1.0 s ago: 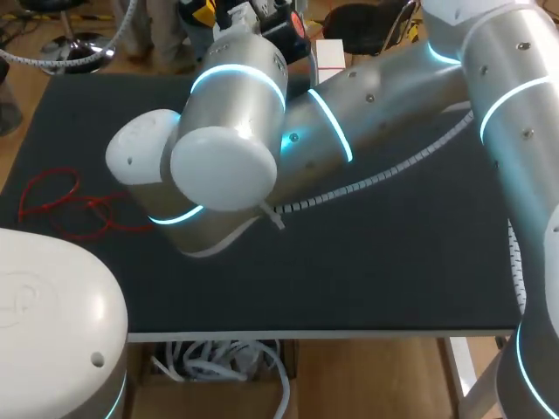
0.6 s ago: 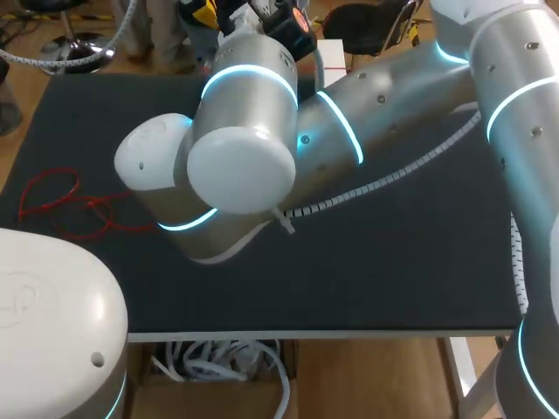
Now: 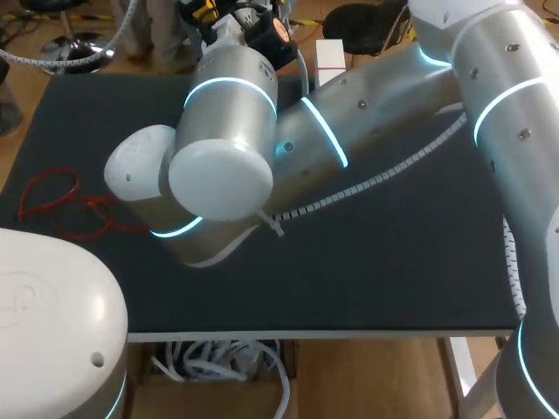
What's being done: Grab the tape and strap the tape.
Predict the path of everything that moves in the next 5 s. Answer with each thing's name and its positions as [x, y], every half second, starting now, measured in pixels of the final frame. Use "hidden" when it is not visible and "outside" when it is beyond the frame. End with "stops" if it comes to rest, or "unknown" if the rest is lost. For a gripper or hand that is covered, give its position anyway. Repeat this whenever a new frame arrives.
robot's right gripper: outside outside outside outside outside outside outside outside outside outside [244, 3]

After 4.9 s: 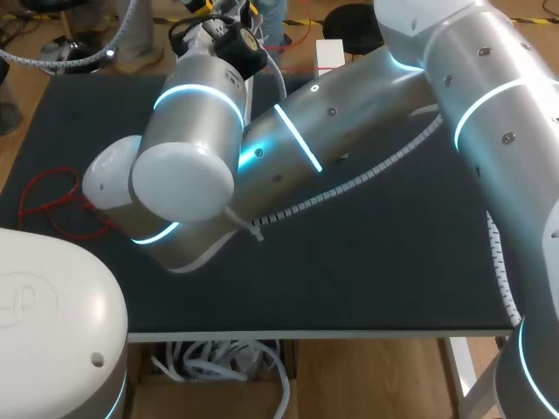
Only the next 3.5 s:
robot's left gripper: [213, 16] [213, 16] [213, 16] [213, 16] [214, 15] [214, 15] [214, 15] [195, 31]
robot's right gripper: [244, 1] [245, 5] [238, 8] [237, 7] [239, 1] outside outside outside

